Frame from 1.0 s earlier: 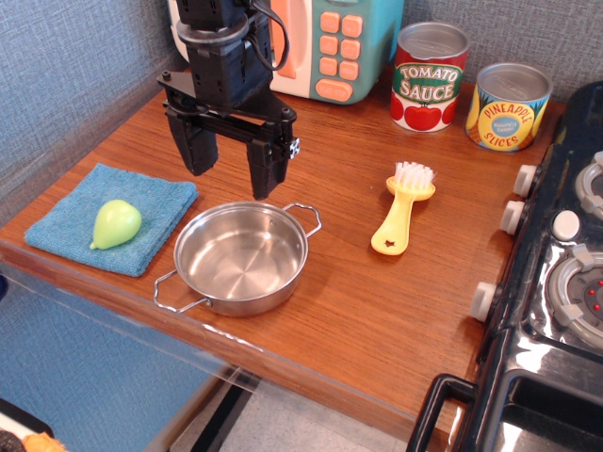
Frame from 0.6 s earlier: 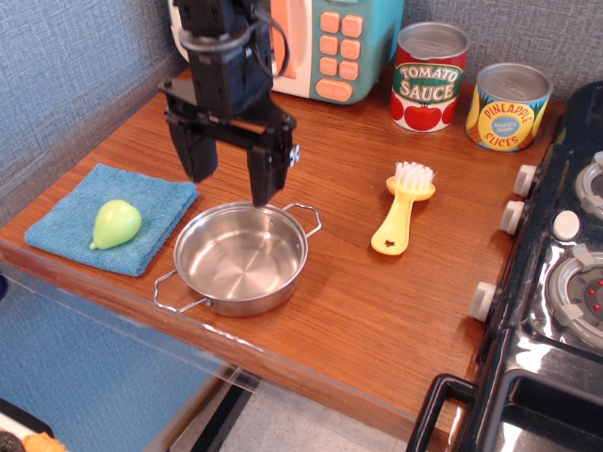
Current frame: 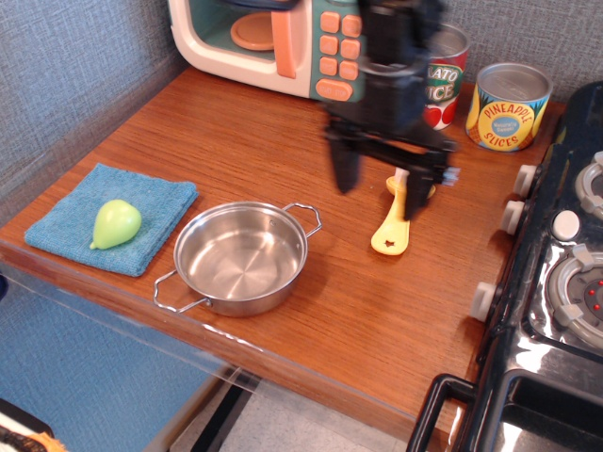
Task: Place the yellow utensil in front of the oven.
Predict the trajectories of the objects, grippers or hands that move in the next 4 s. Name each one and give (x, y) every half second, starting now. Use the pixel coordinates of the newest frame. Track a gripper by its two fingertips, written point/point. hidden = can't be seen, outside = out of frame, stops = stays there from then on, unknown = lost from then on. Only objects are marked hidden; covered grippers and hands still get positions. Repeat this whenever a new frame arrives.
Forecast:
yellow dish brush: (402, 208) (402, 208) (399, 207) (399, 205) (391, 196) (341, 106) (286, 101) (230, 116) (200, 130)
black robot gripper: (346, 190)/(410, 218) (378, 206)/(442, 230) (361, 202)/(421, 224) (368, 204)/(419, 222) (373, 209)/(405, 219) (322, 114)/(353, 121) (268, 109)/(297, 116) (212, 126)/(240, 133) (182, 140)/(208, 148)

